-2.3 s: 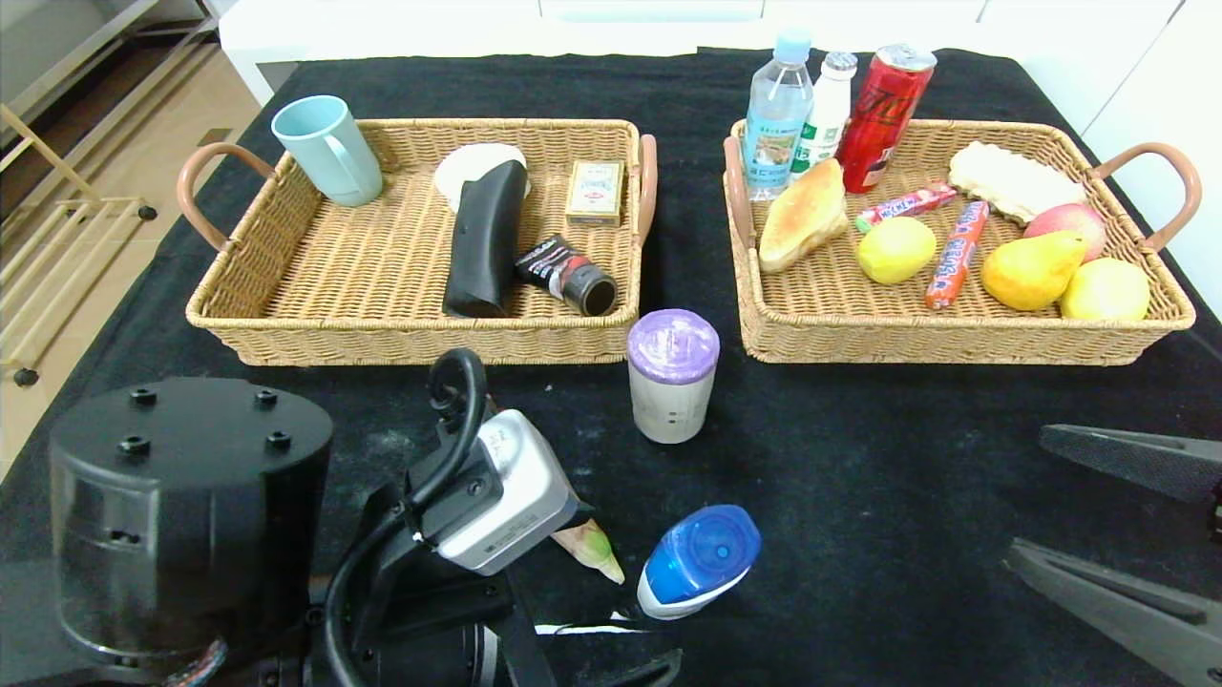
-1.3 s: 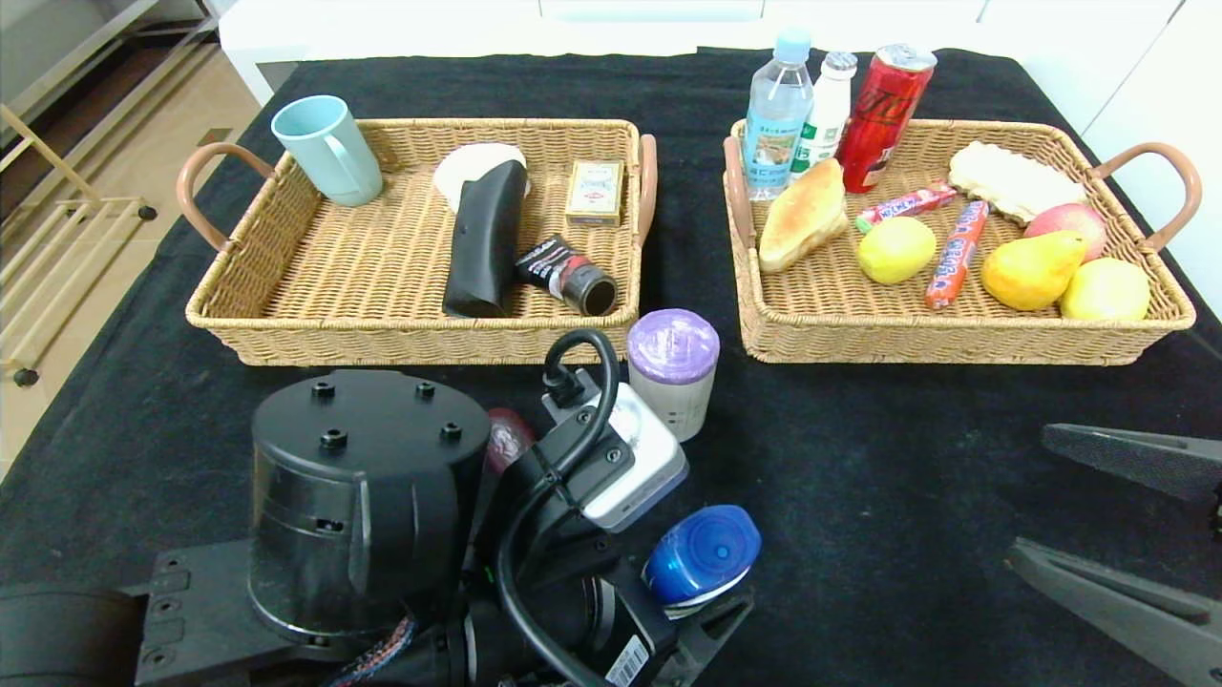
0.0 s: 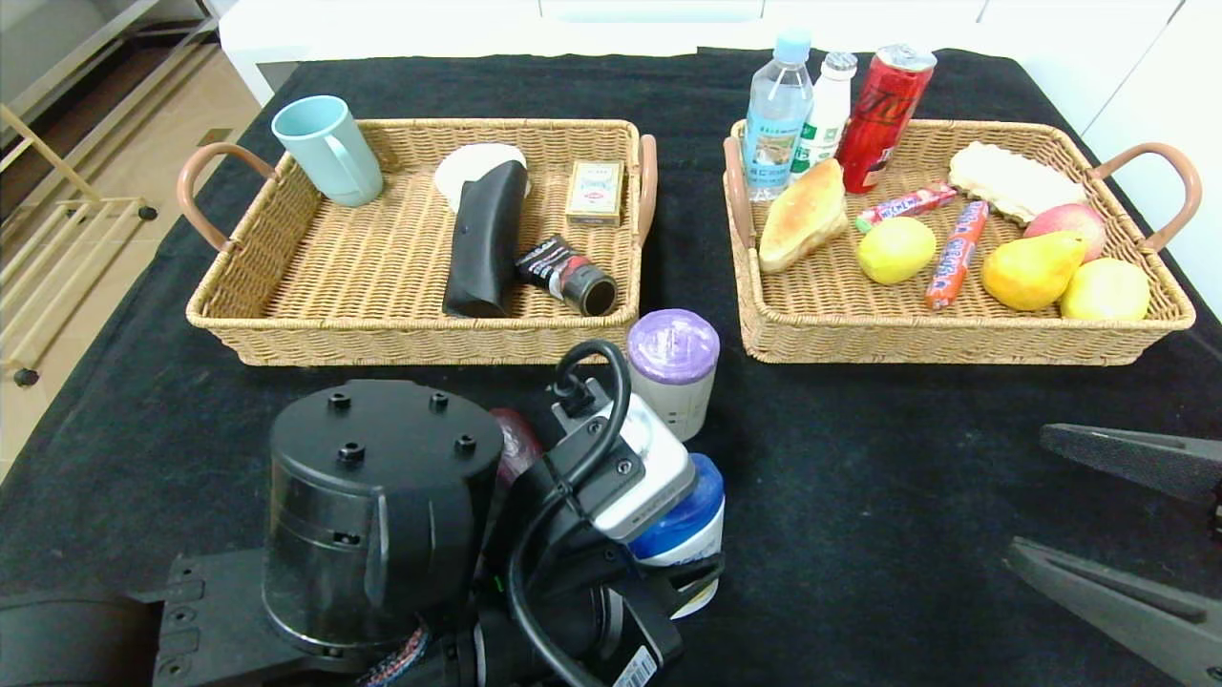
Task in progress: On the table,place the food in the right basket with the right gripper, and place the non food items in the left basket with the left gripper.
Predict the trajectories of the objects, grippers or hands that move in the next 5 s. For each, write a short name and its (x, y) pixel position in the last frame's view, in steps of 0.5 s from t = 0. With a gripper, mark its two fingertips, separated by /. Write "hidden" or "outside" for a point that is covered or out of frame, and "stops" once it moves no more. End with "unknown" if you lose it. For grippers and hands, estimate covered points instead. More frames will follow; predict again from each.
white shampoo bottle with blue cap: (676, 534) (654, 515) (546, 479) (415, 313) (456, 193) (505, 178) (527, 176) (525, 186) (534, 196) (540, 202) hidden
small white bowl: (479, 181) (479, 181) (479, 181) (479, 181) (479, 181) hidden hidden hidden hidden (420, 181) (420, 181)
robot's left gripper: (689, 524)/(721, 565) (680, 510)/(714, 549) (587, 473)/(623, 505) (446, 327)/(485, 341) (470, 209)/(508, 216) (515, 178)/(551, 183) (533, 173)/(569, 177) (514, 185)/(589, 194) (493, 223)/(587, 240) (545, 286)/(660, 327) (605, 317)/(728, 371)
robot's right gripper: (1026, 565)/(1048, 451) (1028, 566)/(1049, 451) (1007, 576)/(1034, 462) (1002, 581)/(1029, 466) (1011, 576)/(1036, 461) (1020, 574)/(1044, 457) (1021, 574)/(1045, 457) (1021, 575)/(1045, 458) stops

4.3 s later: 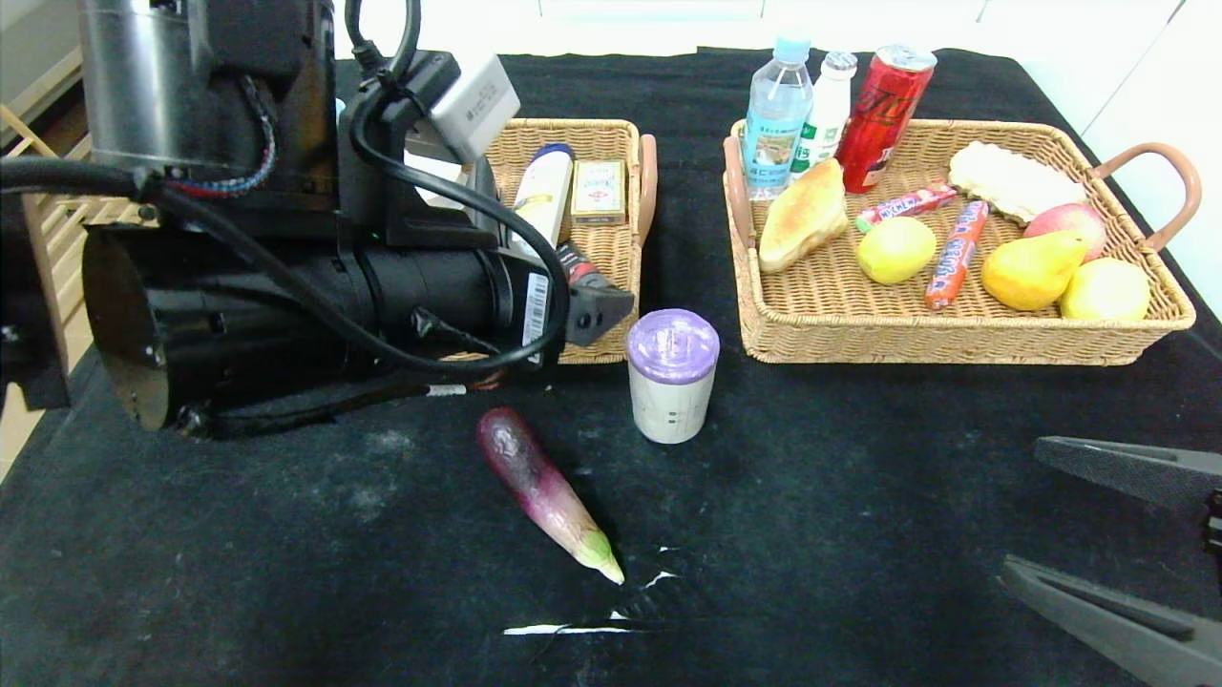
white cylindrical container with purple lid: (672, 376) (672, 376) (672, 376) (672, 376) (672, 376) (671, 374) (668, 370) (653, 350) (638, 331) (608, 288) (560, 219)
robot's left gripper: (519, 257)/(629, 288) (586, 313)/(708, 366) (623, 321)/(742, 373) (634, 322)/(747, 369) (638, 316)/(746, 358) (657, 328)/(726, 356) (663, 335)/(723, 359) (664, 338)/(723, 363) (654, 311)/(718, 336) (574, 244)/(648, 263) (531, 166)/(602, 179)
robot's right gripper: (1019, 582)/(1041, 463) (1018, 583)/(1041, 463) (1022, 583)/(1044, 462) (1029, 581)/(1049, 459) (1034, 581)/(1053, 458) (1033, 582)/(1053, 458) (1055, 592)/(1069, 457) (1057, 592)/(1071, 457) (1048, 592)/(1064, 460) (1019, 599)/(1042, 472) (1011, 604)/(1034, 477)

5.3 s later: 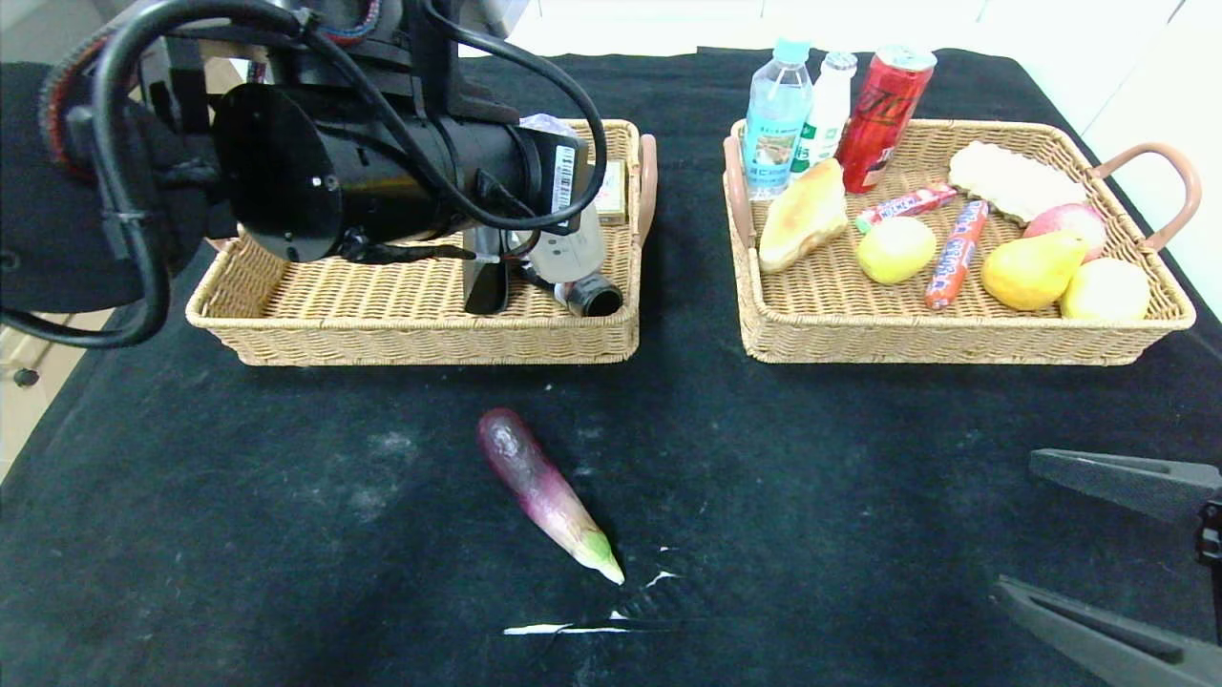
white cylindrical container with purple lid: (554, 200) (569, 206) (577, 206) (585, 199) (594, 192) stops
robot's left gripper: (540, 155)/(604, 170) (556, 168)/(614, 183) (554, 176)/(624, 194) (535, 176)/(626, 199) (492, 260)/(602, 283) (432, 395)/(560, 385) (466, 468)/(589, 437) (480, 484)/(596, 455) (484, 491)/(597, 464) (517, 487)/(567, 475) (519, 488)/(567, 477)
robot's right gripper: (1012, 602)/(1036, 475) (1014, 598)/(1038, 473) (1011, 601)/(1036, 476) (1010, 606)/(1034, 479) (1004, 613)/(1029, 484) (996, 615)/(1023, 488) stops

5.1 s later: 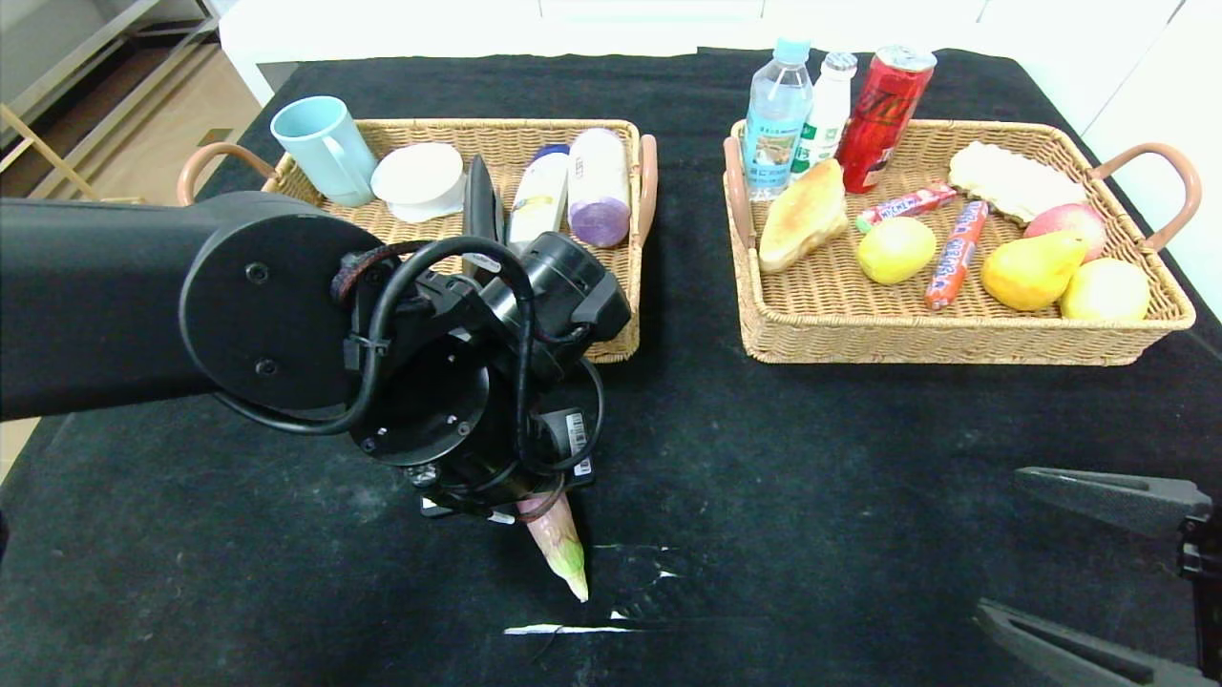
purple eggplant: (540, 494) (544, 493) (584, 490) (651, 483) (733, 475) (785, 495) (796, 508) stops
robot's left gripper: (519, 488)/(567, 477) (518, 483)/(567, 473) (565, 474)/(618, 468) (633, 468)/(686, 463) (725, 459)/(781, 456) (768, 476)/(820, 477) (771, 491)/(821, 494) (756, 492)/(837, 497) (718, 468)/(831, 487) (647, 497)/(754, 593) (544, 528)/(625, 646)
robot's right gripper: (994, 624)/(1021, 493) (993, 625)/(1020, 494) (990, 629)/(1018, 497) (986, 629)/(1014, 499) (994, 615)/(1022, 487) (1002, 611)/(1030, 482) (1003, 614)/(1031, 483) (1002, 619)/(1029, 486) (1002, 616)/(1030, 485) (989, 622)/(1018, 494) (953, 620)/(991, 504)

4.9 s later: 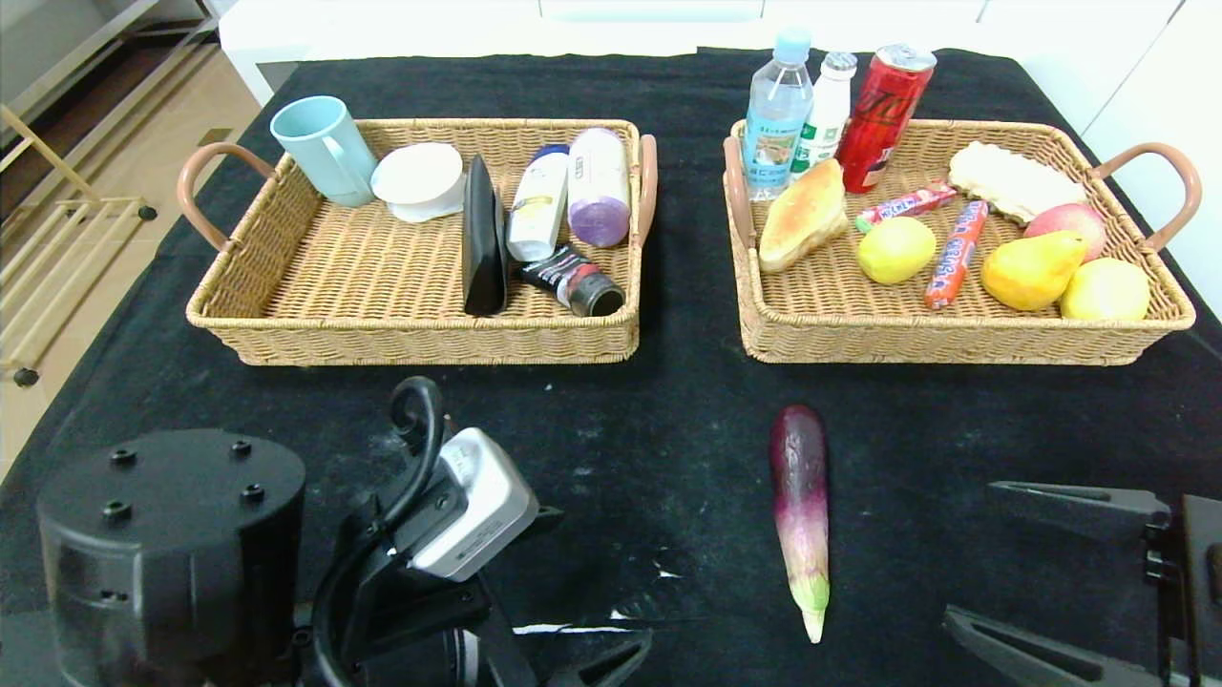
purple eggplant: (802, 515) (802, 515) (802, 515) (802, 515) (802, 515) (803, 515) (804, 515) (804, 515) (807, 512) (828, 486) (893, 386)
robot's left gripper: (564, 522)/(649, 643) (530, 519)/(613, 636) (516, 501)/(600, 611) (501, 480)/(589, 591) (492, 465)/(583, 579) (485, 455)/(577, 566) (485, 456)/(577, 568) (486, 459)/(577, 572) (488, 460)/(578, 574) (490, 462)/(581, 572) (496, 467)/(585, 576)
robot's right gripper: (961, 629)/(994, 507) (939, 596)/(988, 494) (880, 545)/(981, 480) (779, 490)/(898, 465) (747, 493)/(862, 474) (746, 497)/(845, 483) (771, 498)/(821, 491) (771, 501)/(821, 496) (770, 504)/(820, 498) (787, 476)/(838, 471) (858, 373)/(911, 373)

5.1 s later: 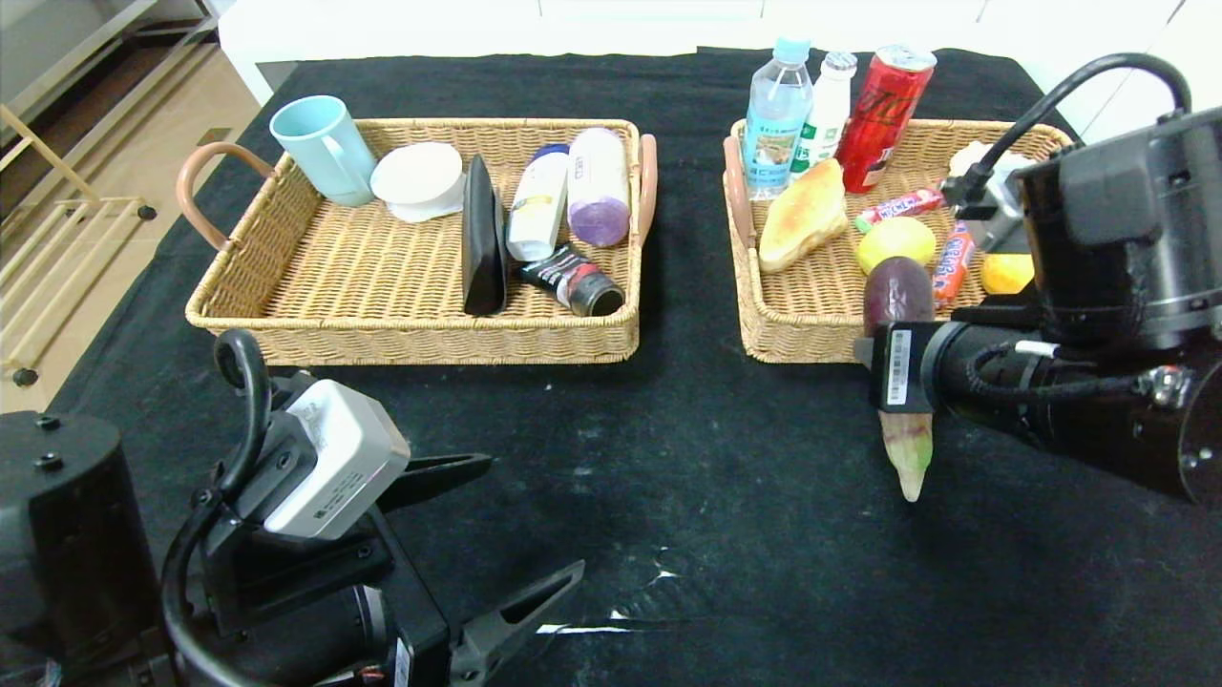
purple eggplant: (903, 370) (948, 242) (998, 199) (1006, 185) (982, 210) (960, 241) stops
robot's left gripper: (496, 468)/(585, 577) (498, 470)/(587, 580) (498, 468)/(587, 577) (502, 472)/(590, 579) (500, 470)/(589, 577) (500, 469)/(588, 576) (486, 454)/(577, 557) (438, 413)/(540, 493) (277, 410)/(399, 477) (8, 515)/(163, 590) outside
robot's right gripper: (864, 355)/(918, 356) (912, 229)/(964, 237) (967, 190)/(1017, 199) (982, 177)/(1030, 188) (974, 169)/(1024, 180) (956, 165)/(1039, 185) (949, 168)/(1050, 188) (986, 259)/(1093, 262) (1184, 358)/outside outside outside

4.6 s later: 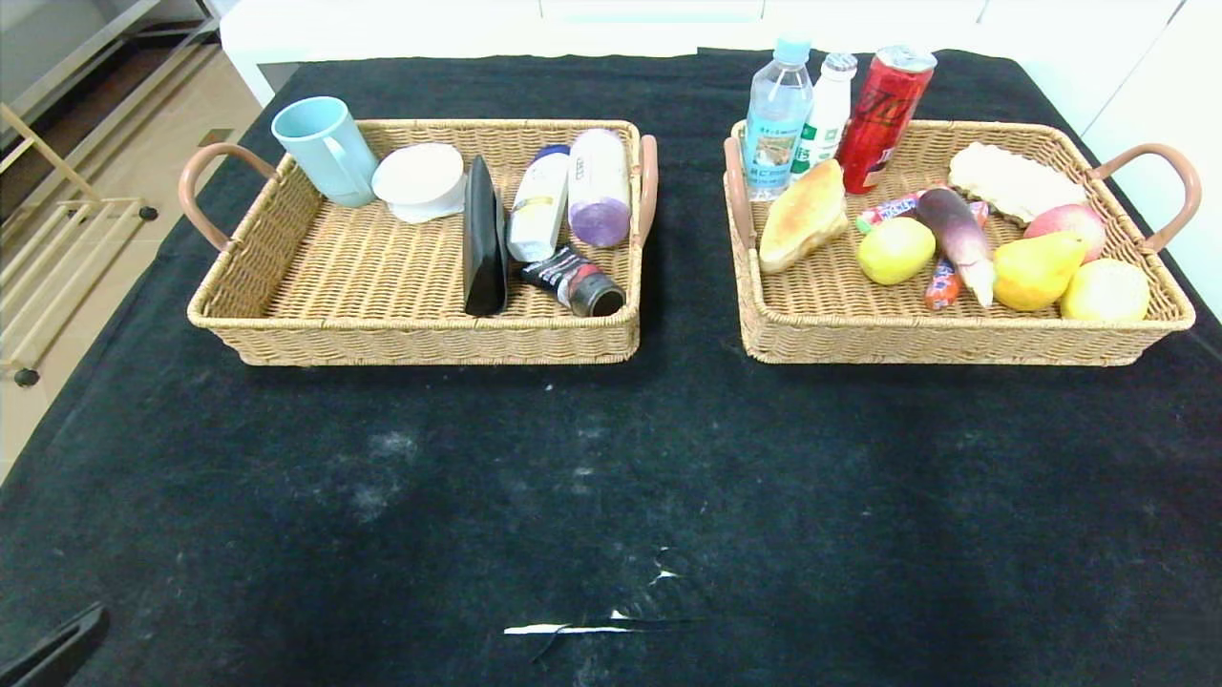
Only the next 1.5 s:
robot's left gripper: outside/(119, 615) outside outside outside

